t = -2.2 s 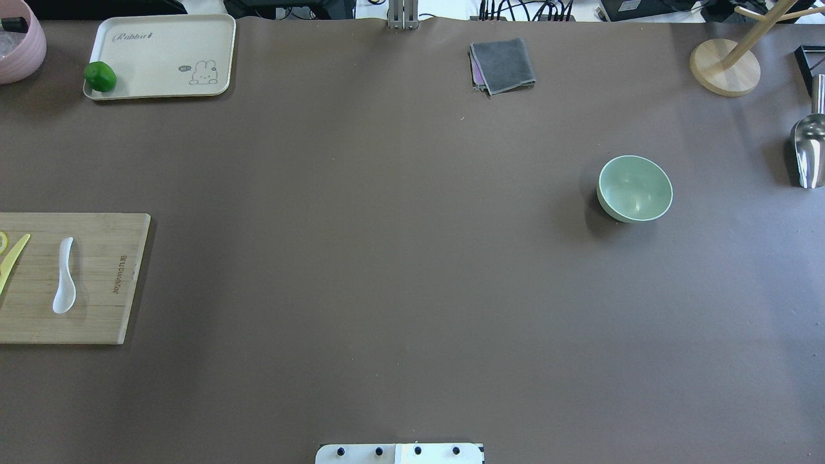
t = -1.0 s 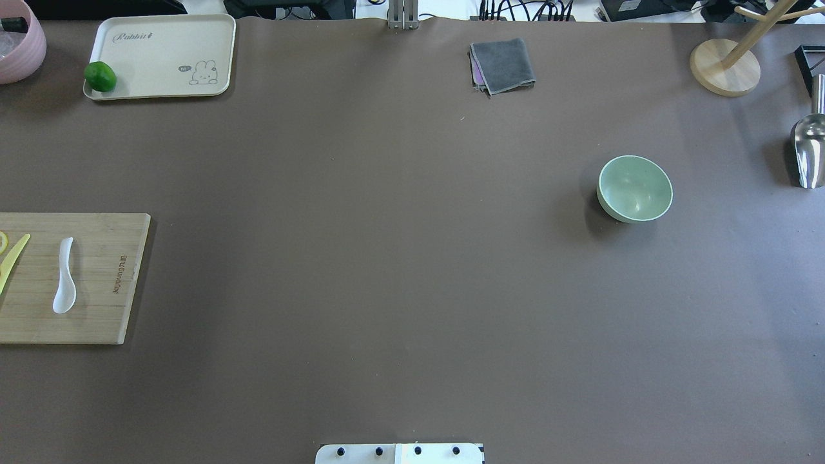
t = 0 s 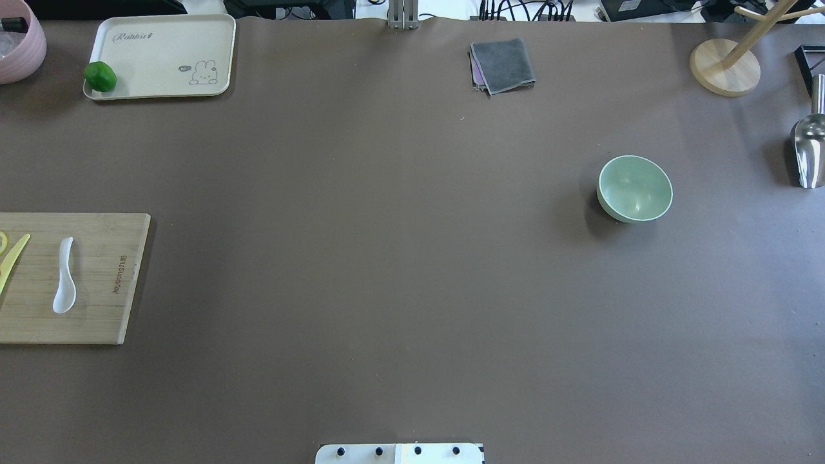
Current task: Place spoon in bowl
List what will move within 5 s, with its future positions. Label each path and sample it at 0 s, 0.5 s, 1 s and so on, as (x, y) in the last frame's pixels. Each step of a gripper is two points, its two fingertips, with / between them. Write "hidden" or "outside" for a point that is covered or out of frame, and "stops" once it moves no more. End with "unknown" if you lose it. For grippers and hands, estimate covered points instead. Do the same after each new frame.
pale green bowl: (634, 188) (634, 188) (634, 188) (634, 188) (634, 188) (625, 188) (591, 182) (511, 177) (382, 206) (374, 218) (375, 218)
robot's left gripper: outside outside outside outside outside outside outside outside outside outside outside/(33, 152)
robot's right gripper: outside outside (807, 134)/outside (691, 150)/(738, 157) (654, 179)/(690, 186) (649, 194)/(668, 199) (613, 185)/(615, 185) (503, 188)/(505, 189) (414, 224)/(417, 225) (391, 217)/(409, 227) (431, 140)/(477, 161)

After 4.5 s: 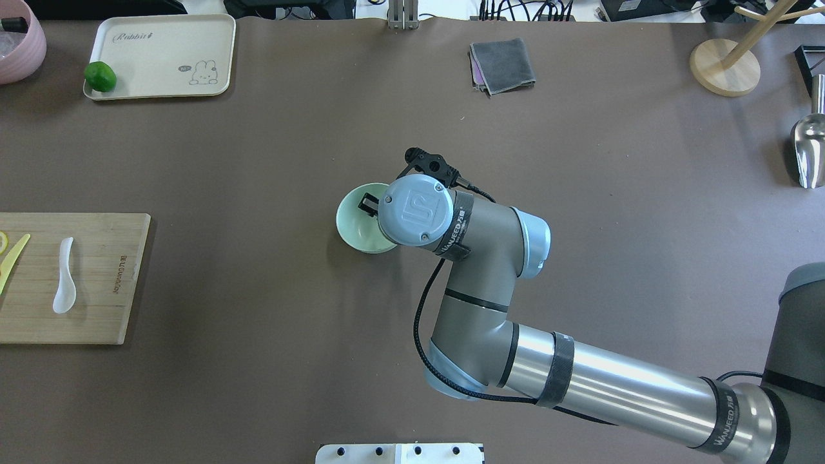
white ceramic spoon: (64, 277) (64, 277) (64, 277) (64, 277) (64, 277) (64, 277) (64, 277) (69, 275) (85, 266) (139, 234) (231, 195)
robot's left gripper: outside outside/(33, 152) (30, 205)/(69, 193) (45, 251)/(88, 238) (29, 267)/(70, 256) (47, 268)/(71, 262) (57, 267)/(72, 263) (66, 263)/(77, 261) (90, 250)/(99, 248) (154, 204)/(162, 202) (273, 177)/(281, 173)
robot's right gripper: (391, 217)/(409, 227) (431, 140)/(477, 161) (610, 76)/(660, 84) (777, 82)/(824, 82) (811, 101)/outside (821, 105)/outside (822, 105)/outside (822, 105)/outside (823, 106)/outside outside outside

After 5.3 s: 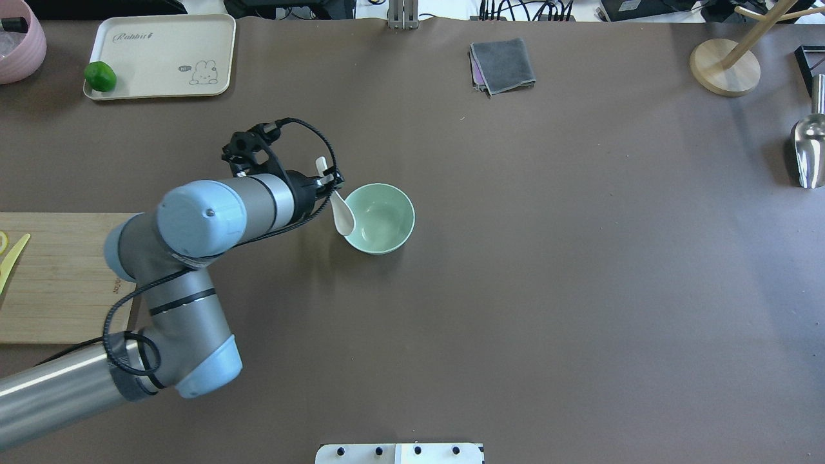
white ceramic spoon: (336, 200) (378, 216) (374, 206) stops
robot's left gripper: (345, 190)/(353, 186) (371, 201)/(380, 197) (342, 206)/(383, 186) (251, 188)/(299, 175) (36, 133)/(92, 138) outside outside outside outside outside outside

